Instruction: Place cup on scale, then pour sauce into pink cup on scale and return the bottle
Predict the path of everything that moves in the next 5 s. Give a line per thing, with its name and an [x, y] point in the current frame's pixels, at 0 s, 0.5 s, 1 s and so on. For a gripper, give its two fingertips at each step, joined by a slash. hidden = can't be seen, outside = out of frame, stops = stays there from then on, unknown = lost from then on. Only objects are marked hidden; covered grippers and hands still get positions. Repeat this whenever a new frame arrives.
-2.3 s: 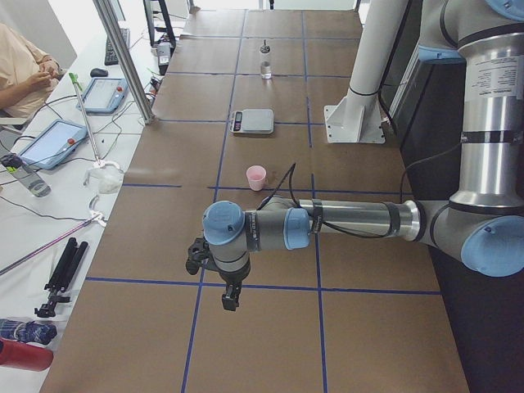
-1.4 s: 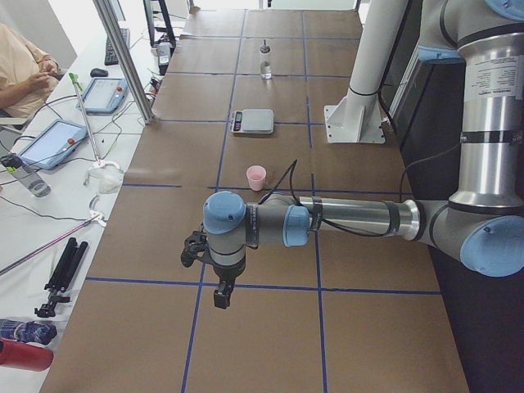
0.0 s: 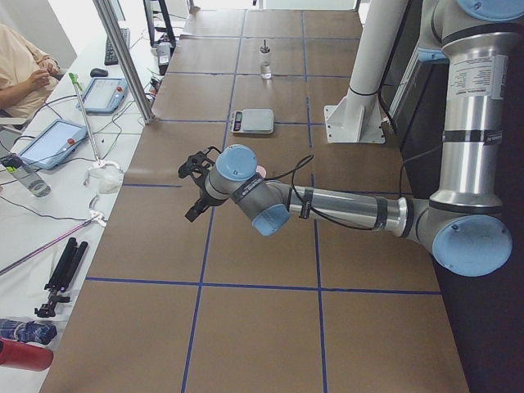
pink cup: [256, 178] [256, 178] [256, 178] [257, 176] [258, 171] [258, 157] [257, 137] [256, 118] [255, 111] stops
left gripper: [188, 219]/[192, 214] [215, 206]/[218, 201] [241, 193]/[243, 188] [261, 182]/[262, 177] [262, 178]/[264, 173] [261, 162]/[262, 158] [258, 141]/[259, 136] [255, 120]/[256, 115] [252, 113]/[253, 108] [249, 114]/[250, 109] [237, 123]/[239, 118]

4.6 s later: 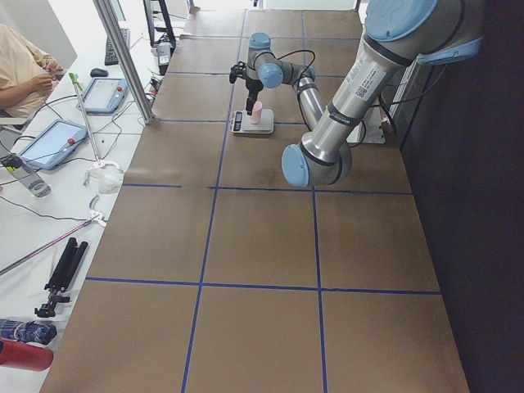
left gripper: [248, 115]/[250, 110] [232, 127]/[235, 121] [219, 181]/[222, 176] [206, 240]/[209, 234] [196, 288]/[199, 282] [197, 288]/[200, 282] stops
right gripper: outside outside outside outside [268, 43]/[266, 36] [268, 43]/[266, 35] [267, 45]/[265, 35] [267, 50]/[264, 41] [267, 55]/[262, 46] [267, 59]/[261, 50] [265, 62]/[261, 51]

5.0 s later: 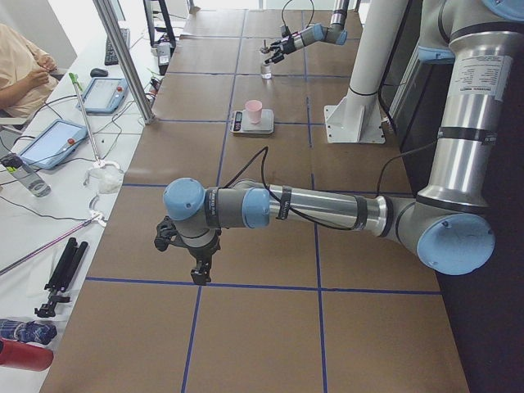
clear glass sauce bottle: [265, 62] [265, 62] [264, 62] [262, 60] [260, 59] [256, 60] [252, 63] [247, 65] [247, 69] [247, 74] [247, 77]
left gripper: [199, 285]/[202, 279] [200, 285]/[203, 279] [202, 287]/[206, 281] [206, 290]/[208, 285] [209, 294]/[211, 288] [213, 297]/[215, 291] [218, 301]/[220, 295] [223, 305]/[225, 299] [225, 307]/[227, 300] [227, 309]/[228, 302] [228, 310]/[229, 304]
right gripper: [265, 62]/[261, 51] [264, 65]/[261, 53] [262, 66]/[260, 54] [260, 65]/[259, 54] [258, 63]/[257, 53] [254, 65]/[253, 55] [249, 68]/[248, 57] [244, 71]/[244, 60] [246, 77]/[244, 63] [248, 83]/[244, 67] [250, 88]/[245, 70]

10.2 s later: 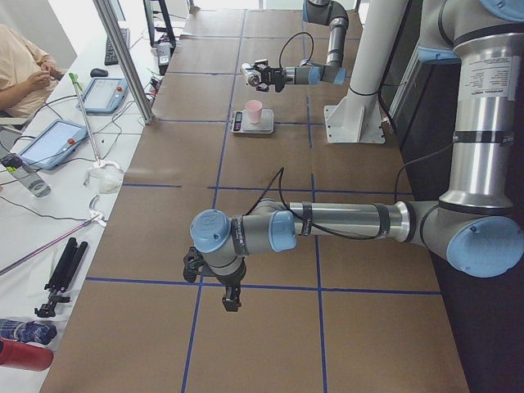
clear glass sauce bottle: [251, 76] [249, 76] [247, 75] [244, 73] [243, 67] [244, 62] [248, 59] [250, 60] [253, 62] [254, 64] [254, 66]
right gripper: [255, 87]/[249, 67] [250, 85]/[246, 67] [246, 83]/[243, 66] [242, 79]/[241, 64] [241, 71]/[239, 59] [242, 65]/[239, 55] [245, 63]/[244, 54] [247, 64]/[247, 55] [250, 65]/[249, 56] stops

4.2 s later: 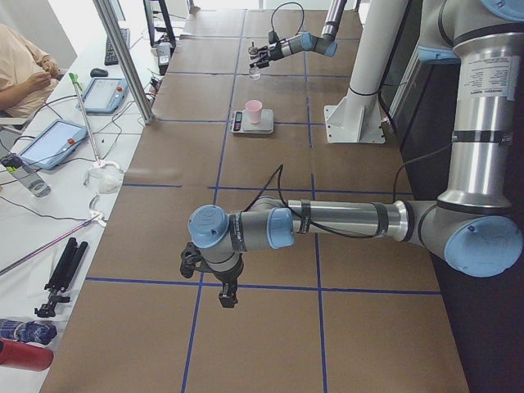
right gripper: [251, 66]/[251, 56] [251, 66]/[251, 57] [251, 67]/[251, 57] [251, 68]/[251, 57] [252, 66]/[251, 54] [257, 65]/[255, 54] [264, 65]/[262, 54] [270, 65]/[268, 55] [268, 60]/[265, 47] [260, 51]/[258, 35] [250, 39]/[248, 20]

